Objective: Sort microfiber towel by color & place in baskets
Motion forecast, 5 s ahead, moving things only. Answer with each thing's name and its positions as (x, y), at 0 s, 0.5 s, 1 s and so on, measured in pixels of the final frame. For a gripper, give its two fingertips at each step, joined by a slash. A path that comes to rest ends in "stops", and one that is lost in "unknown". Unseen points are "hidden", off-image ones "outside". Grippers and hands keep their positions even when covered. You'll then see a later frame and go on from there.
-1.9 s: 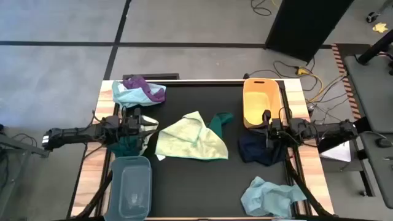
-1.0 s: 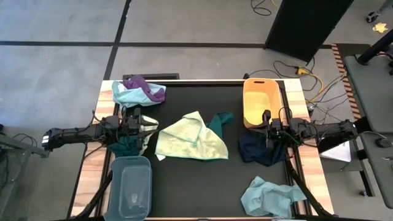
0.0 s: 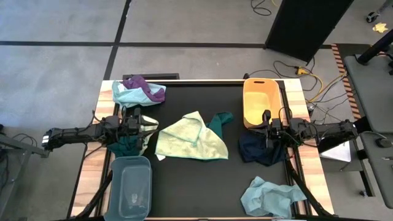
dark green towel: (125, 144) (125, 144) (125, 144) (125, 144) (125, 144) (126, 142) (128, 143) (129, 151) (124, 178) (124, 191) (131, 181)
left gripper: (158, 130)/(158, 124) (150, 122)/(152, 117) (139, 133)/(145, 127) (127, 139)/(137, 132) (122, 138)/(130, 133) (125, 136)/(129, 132) (126, 135)/(129, 132) (125, 141)/(128, 139) (118, 171)/(121, 169) (121, 190)/(124, 188) (131, 182)/(135, 179)
right gripper: (248, 127)/(248, 130) (248, 127)/(248, 130) (248, 127)/(248, 130) (248, 127)/(248, 130) (248, 127)/(248, 130) (248, 127)/(248, 130) (248, 127)/(248, 129) (249, 125)/(249, 128) (249, 124)/(249, 126) (250, 119)/(249, 122) (250, 116)/(250, 118)

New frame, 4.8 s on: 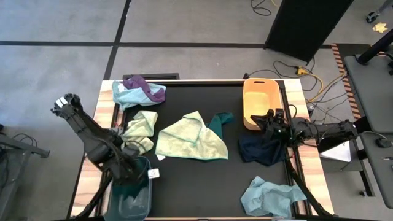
dark green towel: (214, 134) (214, 134) (214, 134) (214, 134) (214, 134) (214, 134) (214, 134) (214, 134) (216, 133) (225, 127) (205, 145)
pale yellow towel: (191, 139) (191, 139) (191, 139) (191, 139) (191, 139) (191, 139) (191, 139) (191, 139) (193, 138) (201, 136) (191, 141)
left gripper: (130, 182)/(134, 180) (131, 182)/(137, 178) (133, 182)/(140, 177) (133, 179)/(143, 172) (133, 171)/(145, 165) (177, 142)/(183, 134) (207, 129)/(209, 120) (217, 130)/(219, 120) (218, 125)/(219, 121) (223, 116)/(224, 113) (191, 138)/(191, 134)
right gripper: (251, 115)/(250, 118) (250, 116)/(250, 119) (250, 117)/(249, 120) (247, 118)/(246, 121) (239, 118)/(239, 121) (240, 125)/(240, 128) (243, 131)/(244, 135) (245, 136)/(246, 140) (246, 141)/(247, 144) (248, 139)/(249, 142) (244, 138)/(245, 141)

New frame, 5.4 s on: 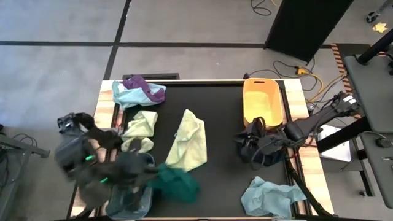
dark green towel: (173, 183) (113, 196) (124, 180) (125, 187) (125, 195) (127, 195) (125, 194) (124, 194) (123, 194) (123, 194) (126, 196)
left gripper: (154, 176)/(155, 173) (86, 173)/(87, 170) (92, 171)/(94, 168) (102, 180)/(103, 177) (112, 189)/(113, 186) (119, 199)/(122, 196) (124, 199)/(129, 196) (125, 197)/(132, 194) (127, 196)/(134, 192) (124, 196)/(134, 191) (120, 199)/(130, 195)
right gripper: (234, 138)/(235, 141) (229, 143)/(230, 146) (227, 146)/(229, 149) (227, 145)/(228, 148) (227, 143)/(228, 146) (227, 143)/(228, 146) (228, 143)/(229, 146) stops

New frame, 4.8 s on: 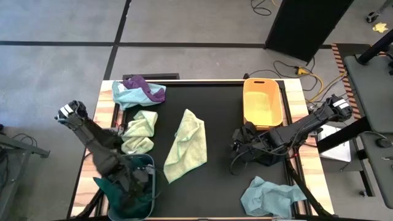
dark green towel: (123, 195) (130, 197) stops
pale yellow towel: (187, 147) (187, 147) (187, 147) (187, 147) (187, 147) (187, 147) (190, 148) (195, 150) (201, 152) (204, 153) (207, 153)
left gripper: (122, 198)/(133, 193) (115, 203)/(122, 200) (128, 201)/(133, 198) (131, 202)/(136, 200) (131, 203)/(137, 200) (127, 205)/(135, 201) (140, 194)/(148, 190) (167, 172)/(172, 168) (193, 150)/(195, 147) (200, 143)/(202, 136) (184, 143)/(186, 133)
right gripper: (230, 144)/(232, 147) (230, 142)/(231, 145) (230, 142)/(231, 145) (230, 142)/(231, 145) (230, 144)/(231, 147) (231, 143)/(232, 146) (229, 141)/(231, 146) (227, 140)/(229, 147) (224, 140)/(226, 148) (216, 139)/(219, 149) (211, 139)/(215, 148)

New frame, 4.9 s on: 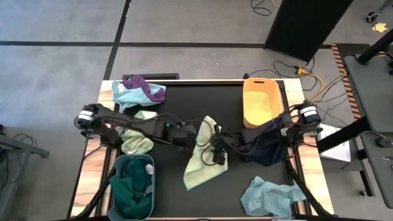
pale yellow towel: (206, 154) (208, 149) (226, 100) (238, 104) (250, 109) (262, 113) stops
pale yellow towel: (139, 133) (139, 133) (139, 133) (139, 133) (139, 133) (139, 133) (139, 133) (138, 133) (138, 134) (160, 125) (180, 114)
left gripper: (190, 144)/(192, 134) (159, 140)/(163, 128) (161, 139)/(165, 127) (165, 133)/(167, 121) (168, 126)/(170, 114) (171, 120)/(173, 108) (163, 122)/(165, 112) (155, 123)/(157, 116) (147, 124)/(149, 120) (163, 117)/(165, 114) (177, 107)/(178, 104)
right gripper: (211, 139)/(214, 150) (215, 138)/(217, 141) (233, 103)/(234, 107) (242, 104)/(243, 108) (252, 106)/(253, 110) (262, 107)/(262, 111) (254, 102)/(255, 108) (247, 97)/(247, 106) (239, 92)/(240, 103) (221, 92)/(222, 102) (203, 91)/(203, 102)

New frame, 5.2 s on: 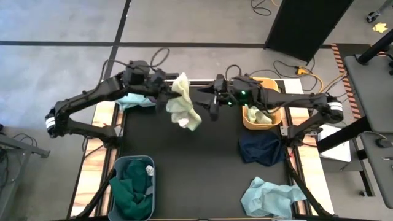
pale yellow towel: (182, 104) (182, 93) (194, 88) (237, 83) (255, 94) (258, 92) (259, 101) (255, 101) stops
left gripper: (181, 96)/(181, 94) (182, 87)/(182, 85) (175, 88)/(175, 78) (152, 91)/(153, 80) (155, 95)/(157, 84) (155, 94)/(157, 84) (157, 94)/(159, 84) (158, 95)/(160, 85) stops
right gripper: (196, 90)/(195, 103) (182, 91)/(181, 97) (189, 86)/(189, 88) (232, 74)/(232, 77) (250, 82)/(248, 85) (257, 83)/(255, 86) (257, 93)/(255, 95) (254, 92)/(249, 95) (255, 90)/(248, 93) (253, 85)/(246, 90) (249, 85)/(243, 90)

